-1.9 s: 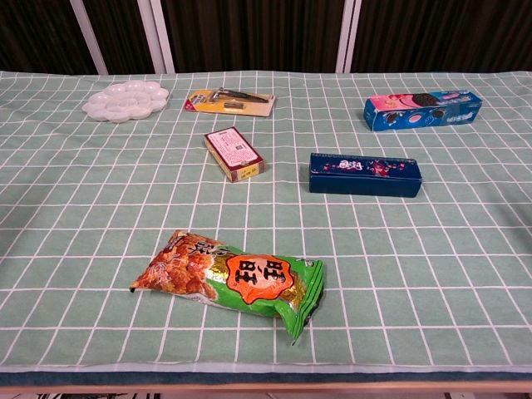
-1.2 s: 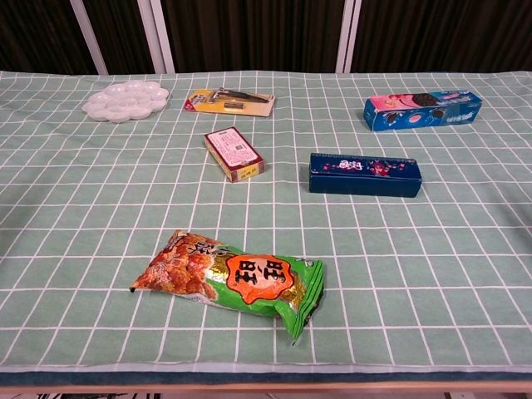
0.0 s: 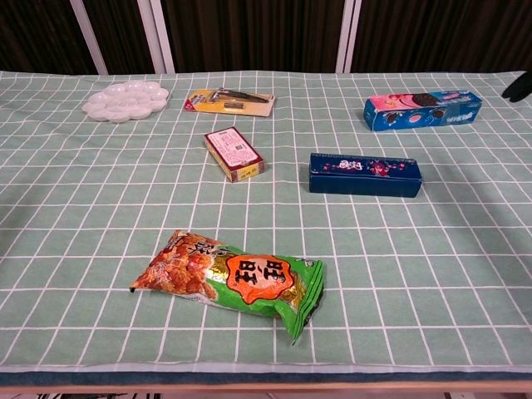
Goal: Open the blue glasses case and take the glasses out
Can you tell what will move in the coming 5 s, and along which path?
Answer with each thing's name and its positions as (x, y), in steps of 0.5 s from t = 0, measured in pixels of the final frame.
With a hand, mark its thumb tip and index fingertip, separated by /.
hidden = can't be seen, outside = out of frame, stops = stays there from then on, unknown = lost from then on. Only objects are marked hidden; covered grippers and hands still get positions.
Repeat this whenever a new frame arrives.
five-fingered robot hand: (530, 146)/(504, 96) (417, 176)/(393, 127) (375, 168)/(356, 127) (354, 169)/(338, 133) (342, 177)/(327, 138) (333, 180)/(321, 140) (325, 178)/(317, 140) (320, 178)/(313, 141) (318, 180)/(311, 145) (318, 180)/(311, 149) (318, 181)/(309, 152)

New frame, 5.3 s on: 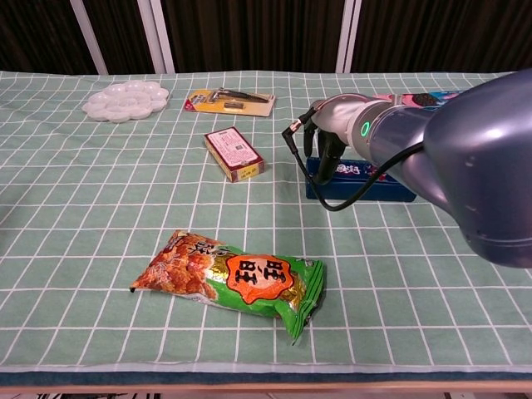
five-fingered robot hand: (318, 181)/(308, 155) (319, 178)/(308, 154) (321, 177)/(308, 154) (323, 178)/(308, 157) (324, 175)/(309, 158) (325, 168)/(315, 156) (325, 160)/(314, 144) (327, 158)/(331, 134) (372, 164)/(380, 140) (419, 170)/(426, 149) (460, 179)/(469, 166)

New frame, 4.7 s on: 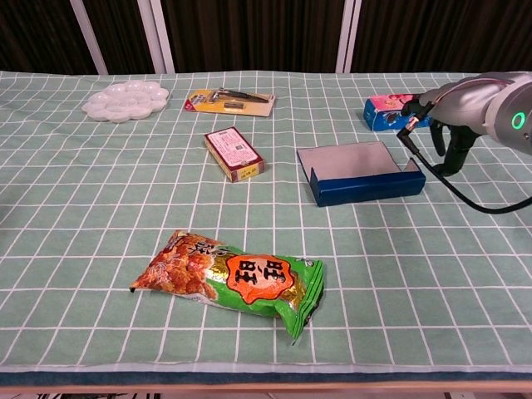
blue glasses case: (359, 173) (359, 173) (359, 173) (359, 173) (359, 173) (359, 173) (357, 172) (352, 171) (347, 169) (335, 167) (321, 163)
wire-rimmed glasses: hidden hidden hidden hidden hidden hidden hidden hidden hidden (356, 170) (346, 161)
five-fingered robot hand: (436, 171)/(441, 154) (476, 185)/(487, 175) (485, 218)/(500, 209) (480, 232)/(492, 223) (461, 229)/(472, 222) (455, 220)/(468, 216) (446, 209)/(459, 208) (438, 201)/(451, 206) (430, 193)/(443, 202) (411, 179)/(423, 190) (387, 166)/(399, 176)

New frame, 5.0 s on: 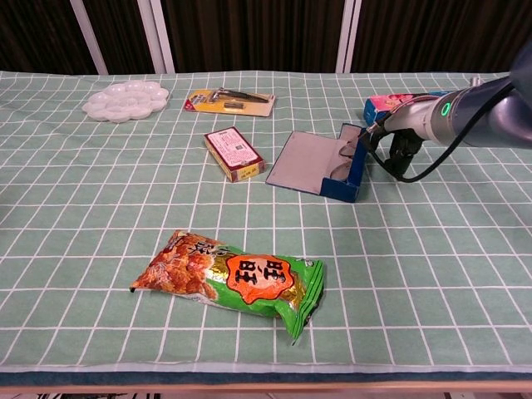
blue glasses case: (321, 163) (319, 162) (316, 165) (313, 166) (310, 166) (310, 166) (310, 166) (310, 166) (311, 167) (319, 168) (328, 170)
wire-rimmed glasses: (346, 161) (340, 157) (331, 157) (328, 157) (325, 156) (325, 156) (325, 156) (325, 156) (326, 157) (331, 158) (338, 156)
five-fingered robot hand: (387, 166)/(399, 176) (371, 151)/(381, 161) (349, 145)/(357, 154) (339, 143)/(343, 140) (350, 167)/(339, 111) (383, 174)/(353, 104) (396, 202)/(361, 147) (377, 215)/(344, 163) (382, 219)/(351, 169) (394, 221)/(364, 170) (403, 213)/(376, 161)

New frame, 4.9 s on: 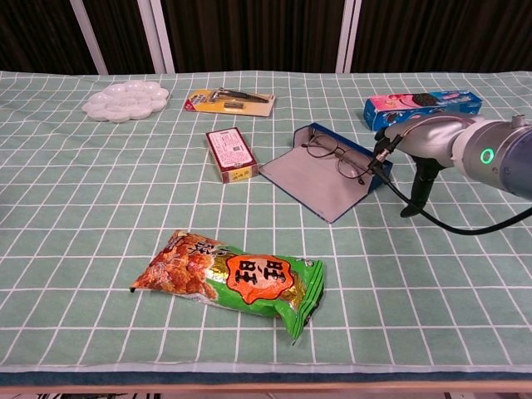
blue glasses case: (327, 170) (333, 170) (338, 170) (342, 169) stops
five-fingered robot hand: (402, 214)/(375, 162) (405, 205)/(381, 156) (407, 197)/(386, 150) (408, 191)/(386, 147) (407, 185)/(385, 142) (396, 174)/(375, 122) (379, 139)/(370, 103) (362, 136)/(360, 109) (356, 136)/(355, 121) (349, 139)/(348, 128) (343, 141)/(343, 130)

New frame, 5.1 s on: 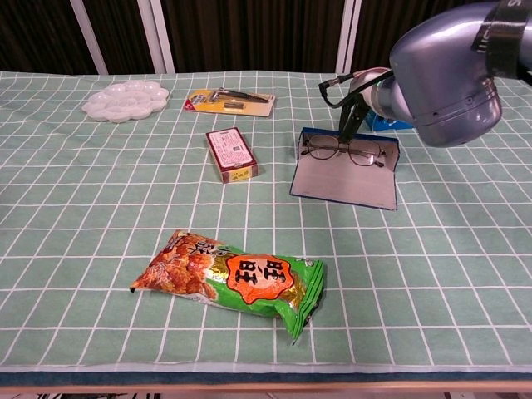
blue glasses case: (346, 168) (346, 168) (346, 168) (346, 168) (346, 168) (346, 168) (340, 165) (332, 157) (323, 143) (317, 137) (317, 134)
wire-rimmed glasses: (344, 150) (344, 150) (344, 150) (344, 150) (344, 150) (344, 150) (338, 145) (330, 136) (324, 123) (331, 157) (340, 191)
five-fingered robot hand: (343, 141)/(342, 131) (338, 140)/(338, 131) (339, 140)/(338, 131) (339, 143)/(338, 133) (338, 140)/(338, 131) (339, 140)/(338, 131) (334, 135)/(332, 126) (327, 125)/(324, 116) (318, 111)/(314, 99) (312, 105)/(307, 92) (313, 103)/(307, 90)

